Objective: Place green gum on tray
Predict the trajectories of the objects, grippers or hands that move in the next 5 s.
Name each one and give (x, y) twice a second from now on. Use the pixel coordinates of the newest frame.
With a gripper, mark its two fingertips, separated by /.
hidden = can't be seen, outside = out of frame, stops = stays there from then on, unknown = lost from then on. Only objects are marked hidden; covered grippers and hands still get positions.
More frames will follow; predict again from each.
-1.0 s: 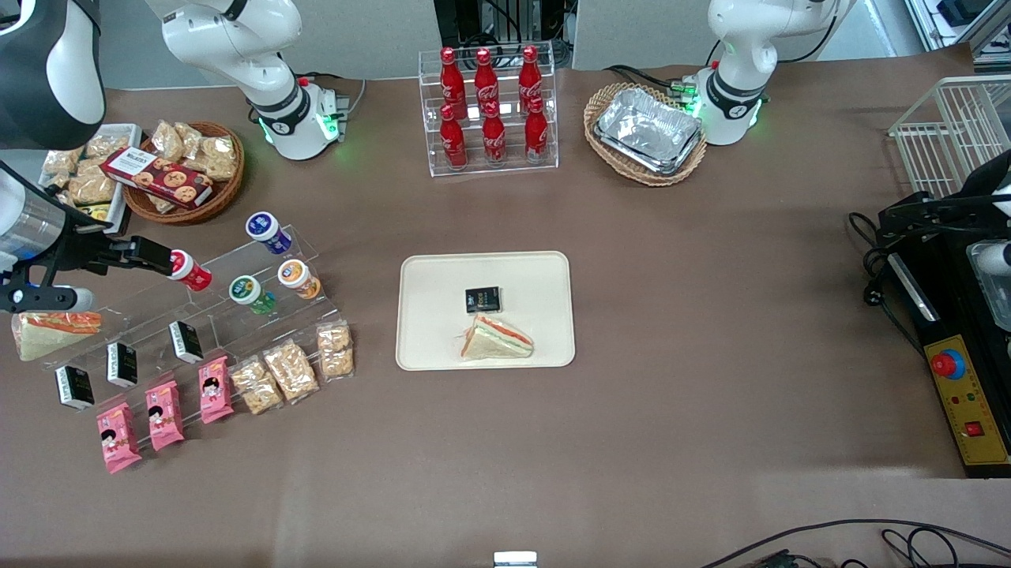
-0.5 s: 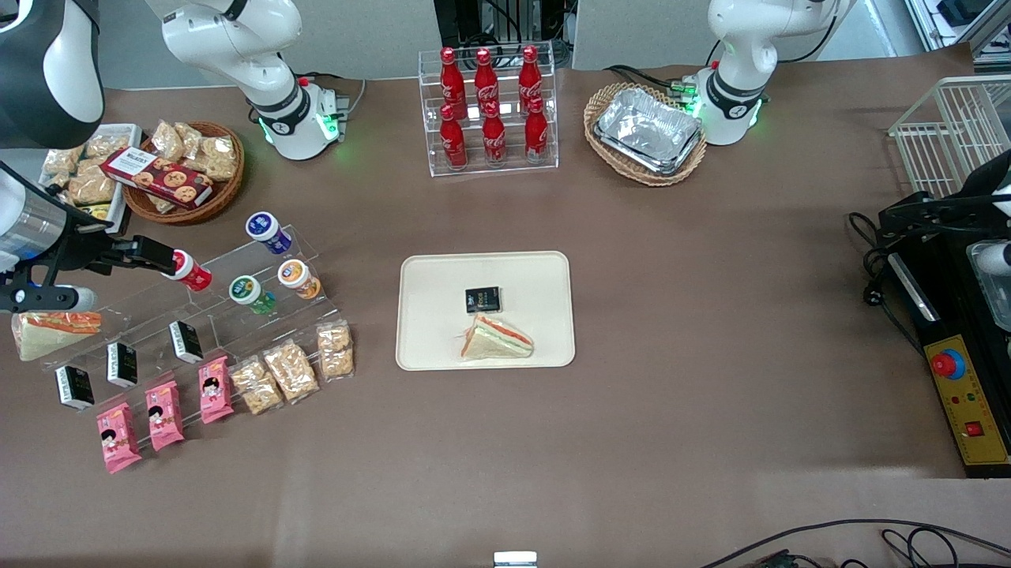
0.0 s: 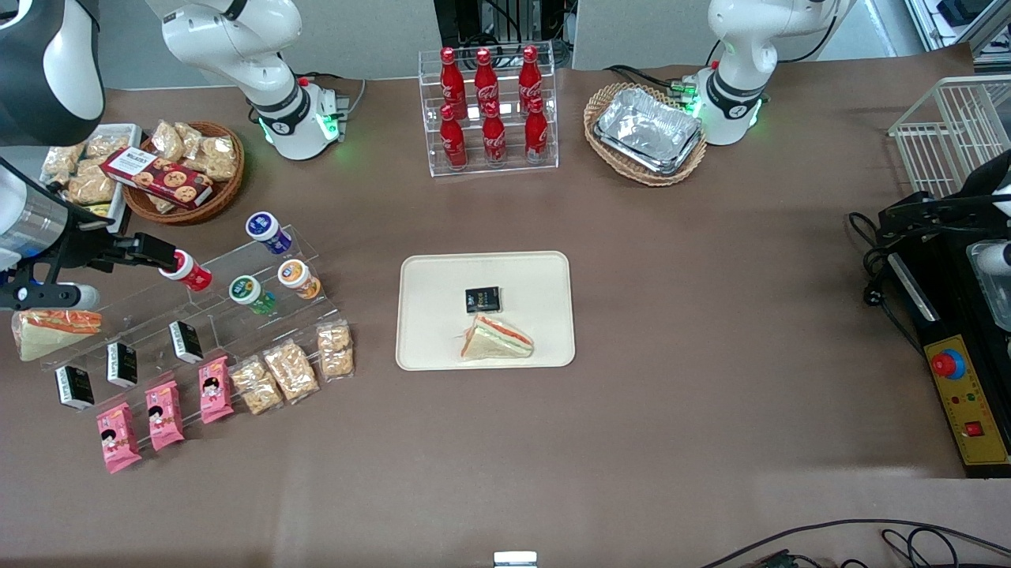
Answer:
green gum bottle: (253, 295) (253, 295) (253, 295) (253, 295) (253, 295) (253, 295) (254, 296) (254, 297) (244, 303) (199, 287) (189, 257)
gripper: (116, 266)/(174, 266) (97, 247)/(154, 244) (144, 255)/(195, 250) (186, 273)/(234, 268) (206, 282)/(252, 275) (218, 294)/(263, 287) (222, 294)/(267, 287) (230, 294)/(264, 288) (224, 300)/(252, 294) (175, 286)/(207, 279) (139, 249)/(175, 240)

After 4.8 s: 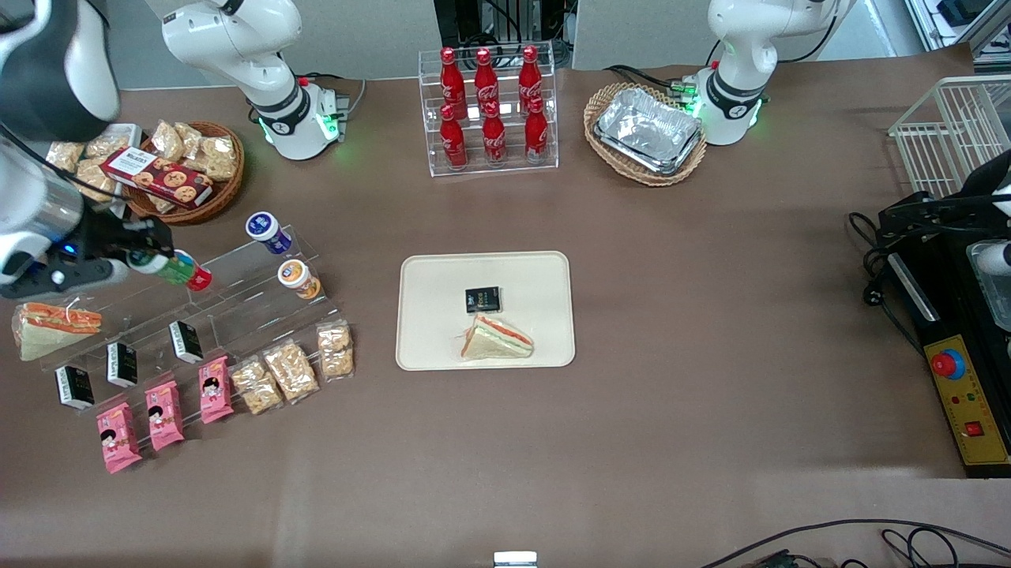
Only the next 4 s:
green gum bottle: (161, 262) (248, 248) (315, 263) (382, 278) (419, 286) hidden (423, 290) stops
gripper: (135, 260)/(171, 251) (221, 241)/(256, 235) (336, 259)/(367, 257) (391, 273)/(420, 272) (406, 282)/(432, 281) (411, 287)/(436, 287) (394, 295)/(436, 297) (292, 301)/(340, 302) (177, 269)/(228, 274)

